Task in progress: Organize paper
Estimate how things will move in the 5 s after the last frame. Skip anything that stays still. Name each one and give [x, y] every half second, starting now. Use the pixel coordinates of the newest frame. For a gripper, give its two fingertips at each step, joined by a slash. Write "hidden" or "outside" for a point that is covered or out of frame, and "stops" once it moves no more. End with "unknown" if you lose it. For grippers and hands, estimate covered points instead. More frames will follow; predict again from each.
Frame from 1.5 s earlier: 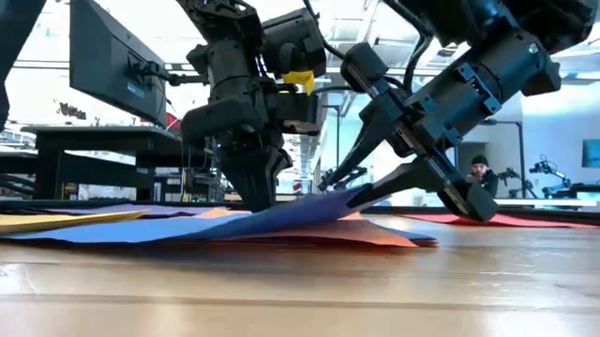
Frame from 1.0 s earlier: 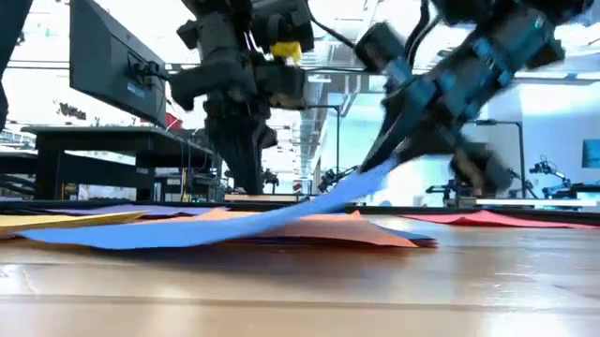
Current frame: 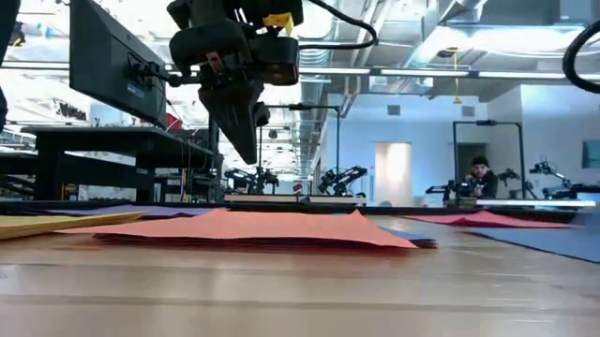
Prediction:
blue paper sheet: [574, 238] [562, 240] [551, 242] [543, 243] [546, 243] [561, 240] [566, 239] stops
orange paper sheet: [261, 227] [261, 227] [261, 227] [261, 227] [261, 227] [261, 227] [261, 227] [262, 226] [265, 226] [263, 226] [247, 228]
blue paper sheet: [272, 230] [272, 230] [272, 230] [272, 230] [272, 230] [272, 230] [272, 230] [272, 230] [272, 230] [270, 231] [253, 232]
stack of colored paper: [264, 236] [264, 236] [264, 236] [264, 236] [264, 236] [264, 236] [264, 236] [264, 236] [264, 236] [263, 236] [246, 236]
left gripper: [248, 166]/[254, 164] [248, 166]/[254, 164] [248, 166]/[253, 164] [244, 167]/[250, 165] [236, 169]/[242, 167] [232, 171]/[238, 169] [229, 161]/[235, 159] [222, 179]/[229, 176] [213, 219]/[221, 217] [219, 227]/[227, 224] [224, 223]/[232, 221]
right gripper: outside outside outside outside outside outside outside outside [380, 205]/[412, 225] [368, 207]/[401, 231] [349, 211]/[380, 236]

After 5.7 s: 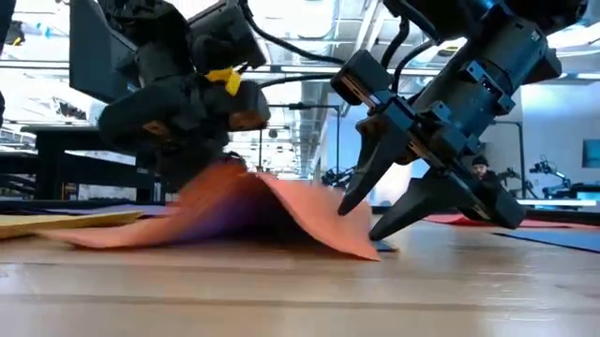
orange paper sheet: [242, 204] [220, 176] [236, 184] [251, 192] [254, 213] [274, 207] [280, 201] [318, 192] [369, 177] [351, 180] [335, 183]
blue paper sheet: [244, 213] [255, 199] [261, 215] [267, 230] [271, 232] [272, 233] [252, 230] [239, 228] [247, 230] [276, 234] [264, 235]
stack of colored paper: [238, 225] [253, 217] [262, 228] [270, 240] [270, 240] [270, 240] [250, 238] [237, 237] [246, 238] [278, 243] [262, 243]
left gripper: [219, 227]/[228, 225] [229, 233]/[238, 230] [229, 234]/[239, 231] [230, 234]/[239, 231] [230, 234]/[239, 231] [229, 233]/[238, 230] [219, 198]/[228, 196] [226, 185]/[235, 183] [255, 204]/[263, 201] [296, 230]/[305, 225] [292, 215]/[300, 209]
right gripper: [340, 214]/[371, 239] [308, 162]/[335, 198] [286, 114]/[311, 166] [263, 66]/[288, 134] [318, 130]/[358, 189] [335, 177]/[367, 215] [351, 162]/[363, 174] [370, 141]/[375, 144] [373, 144]/[376, 145] [352, 153]/[356, 154] [347, 158]/[351, 160]

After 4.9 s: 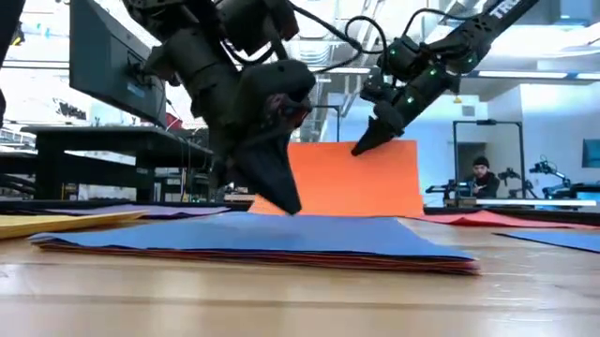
orange paper sheet: [339, 180] [319, 194] [324, 194] [324, 207] [323, 214] [321, 214] stops
left gripper: [292, 215]/[300, 210] [292, 213]/[300, 208] [292, 213]/[300, 208] [264, 178]/[272, 173] [230, 138]/[237, 133] [203, 110]/[210, 106] [213, 107]/[219, 103] [239, 106]/[244, 101] [266, 141]/[273, 136] [261, 211]/[269, 207] [264, 222]/[273, 218]
right gripper: [352, 153]/[356, 154] [327, 178]/[331, 180] [330, 178]/[334, 180] [331, 185]/[337, 186] [328, 198]/[335, 198] [321, 212]/[327, 212] [318, 179]/[337, 180] [335, 95]/[378, 101] [391, 54]/[436, 72] [391, 186]/[419, 208] [397, 202]/[425, 221]

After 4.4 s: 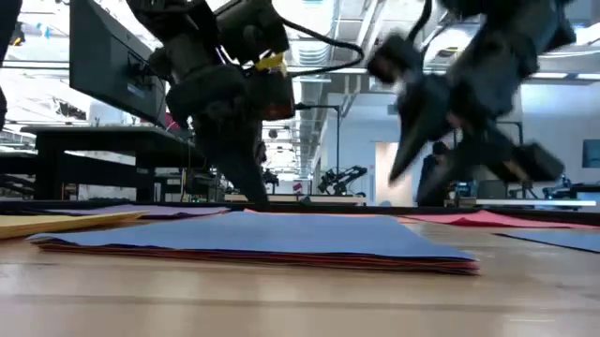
blue paper sheet: [264, 233] [272, 234] [280, 235] [285, 235] [289, 232] [284, 221] [284, 224] [275, 212] [293, 224] [422, 194] [506, 201]
purple paper sheet: hidden hidden hidden hidden hidden [294, 226] [289, 240] [283, 240] [281, 239] [271, 238] [267, 237]
stack of colored paper: [262, 243] [271, 244] [280, 244] [284, 244] [284, 244] [280, 245] [275, 246] [274, 246] [272, 246] [265, 246] [262, 245]
left gripper: [261, 209]/[268, 205] [264, 219]/[272, 216] [267, 230]/[276, 227] [268, 232]/[278, 229] [274, 233]/[283, 229] [274, 233]/[283, 229] [273, 233]/[282, 229] [273, 233]/[282, 229] [271, 219]/[280, 215] [263, 147]/[271, 144] [255, 120]/[262, 117]
right gripper: [390, 183]/[418, 205] [396, 199]/[424, 219] [401, 216]/[429, 232] [402, 217]/[431, 231] [392, 193]/[419, 208] [383, 155]/[398, 183] [369, 151]/[396, 172] [369, 143]/[385, 173] [386, 177]/[402, 195] [469, 107]/[479, 113] outside

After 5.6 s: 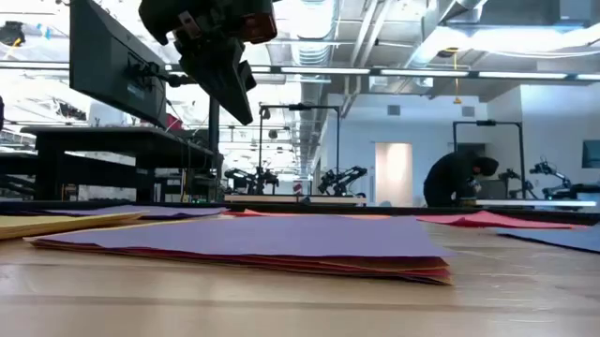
purple paper sheet: [267, 237] [267, 237] [267, 237] [267, 237] [267, 237] [267, 237] [267, 237] [267, 237] [267, 237] [267, 237] [281, 236]
left gripper: [245, 125]/[252, 122] [241, 126]/[248, 124] [242, 126]/[249, 124] [241, 127]/[248, 124] [237, 128]/[245, 125] [234, 129]/[243, 126] [234, 130]/[243, 126] [234, 130]/[243, 126] [246, 134]/[253, 130] [242, 165]/[250, 160] [242, 208]/[251, 204]
right gripper: outside outside outside outside [522, 231]/[534, 234] [536, 248]/[549, 252] [570, 250]/[584, 254] [578, 251]/[592, 255] [495, 215]/[507, 219] [424, 204]/[454, 224] [398, 208]/[442, 234]

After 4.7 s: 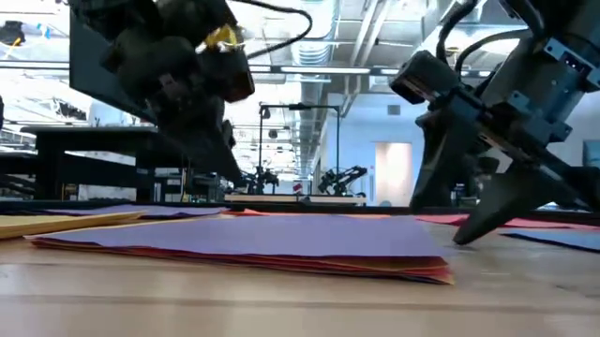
orange paper sheet: [317, 213] [317, 213] [317, 213] [317, 213] [317, 213] [305, 213] [284, 212] [295, 213] stops
purple paper sheet: [267, 237] [291, 235] [286, 233] [279, 228] [291, 211] [317, 136] [273, 90] [206, 122] [130, 128] [123, 164] [145, 176]
stack of colored paper: [262, 245] [280, 244] [281, 245] [278, 245] [278, 245] [261, 243] stops
left gripper: [235, 183]/[243, 179] [247, 225]/[256, 220] [249, 233]/[258, 228] [248, 233]/[258, 228] [248, 233]/[258, 228] [206, 62]/[213, 57] outside outside outside outside outside
right gripper: [413, 212]/[457, 242] [388, 206]/[432, 228] [383, 188]/[423, 212] [380, 174]/[411, 201] [366, 185]/[373, 211] [344, 98]/[349, 101] [285, 62]/[290, 65] [212, 85]/[216, 87] [170, 94]/[174, 98] [175, 145]/[180, 148] [188, 162]/[194, 165]

